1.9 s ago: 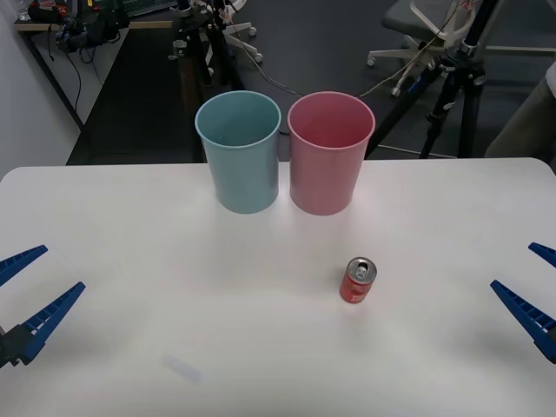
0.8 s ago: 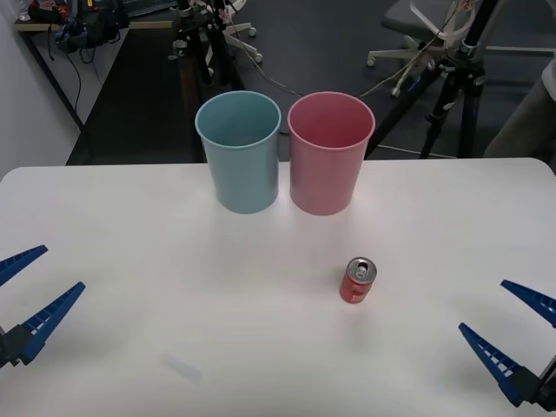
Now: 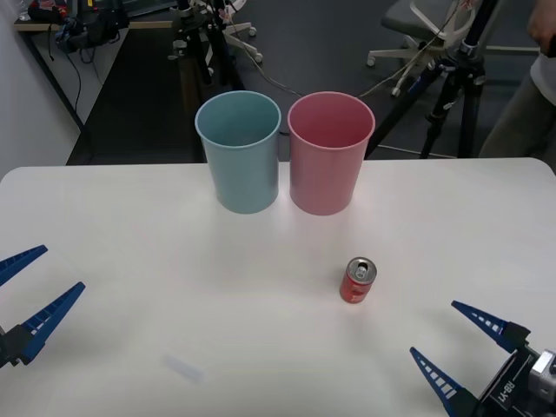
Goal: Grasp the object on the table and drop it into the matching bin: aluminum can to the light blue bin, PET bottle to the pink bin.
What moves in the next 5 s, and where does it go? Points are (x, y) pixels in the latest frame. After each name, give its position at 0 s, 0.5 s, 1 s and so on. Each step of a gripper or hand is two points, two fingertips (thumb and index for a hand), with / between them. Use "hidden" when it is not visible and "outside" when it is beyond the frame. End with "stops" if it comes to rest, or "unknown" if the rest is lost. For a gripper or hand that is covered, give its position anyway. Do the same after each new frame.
red aluminum soda can: (358, 280) (358, 280) (358, 280) (358, 280) (358, 280) (357, 280) (355, 281) (354, 282) (351, 274) (344, 251) (336, 216)
hand on the left: (553, 36)/(545, 49) (545, 32)/(531, 48) (542, 26)/(525, 45) (538, 21)/(519, 41) (534, 17)/(515, 38) (532, 16)/(514, 37) (531, 15)/(513, 35) (530, 14)/(512, 34) (533, 7)/(515, 25) (533, 1)/(519, 12) outside
hand on the right: outside outside (553, 46)/(545, 61) (550, 42)/(542, 58) (547, 38)/(538, 54) (545, 36)/(537, 52) (545, 35)/(536, 51) (544, 34)/(536, 51) (546, 28)/(539, 44) (551, 15)/(546, 28) (553, 2)/(551, 12)
robot's right gripper: (418, 350)/(456, 308) (384, 345)/(420, 304) (366, 323)/(405, 288) (347, 309)/(385, 276) (336, 298)/(374, 266) (329, 290)/(367, 260) (330, 284)/(358, 262) (342, 274)/(345, 272) (340, 265)/(342, 263) (333, 242)/(335, 240) (321, 204)/(324, 202)

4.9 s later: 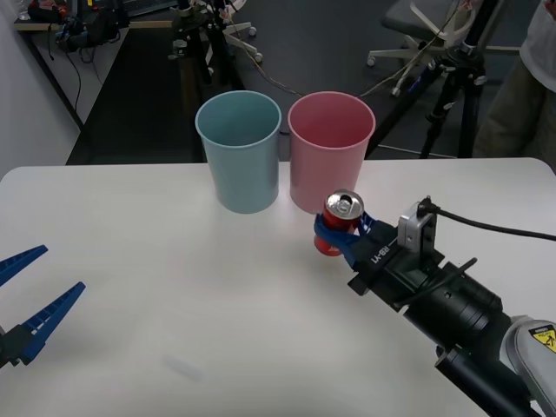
red aluminum soda can: (338, 222) (318, 171) (292, 117) (264, 78) (245, 60) (239, 54) hidden hidden hidden hidden hidden
robot's right gripper: (324, 210)/(326, 208) (304, 157)/(307, 155) (278, 104)/(281, 103) (252, 65)/(255, 64) (233, 49)/(236, 48) (229, 44)/(232, 43) (216, 46)/(248, 38) (204, 49)/(257, 34) (214, 56)/(267, 40) (259, 96)/(308, 69) (339, 149)/(379, 113)

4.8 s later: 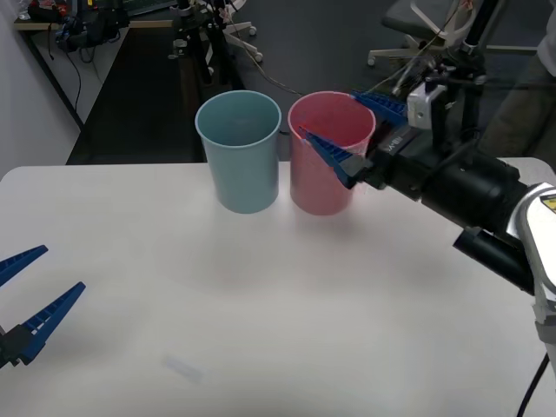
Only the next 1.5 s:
robot's right gripper: (305, 130)/(348, 96) (395, 185)/(433, 148) (475, 223)/(516, 195) (505, 238)/(548, 210)

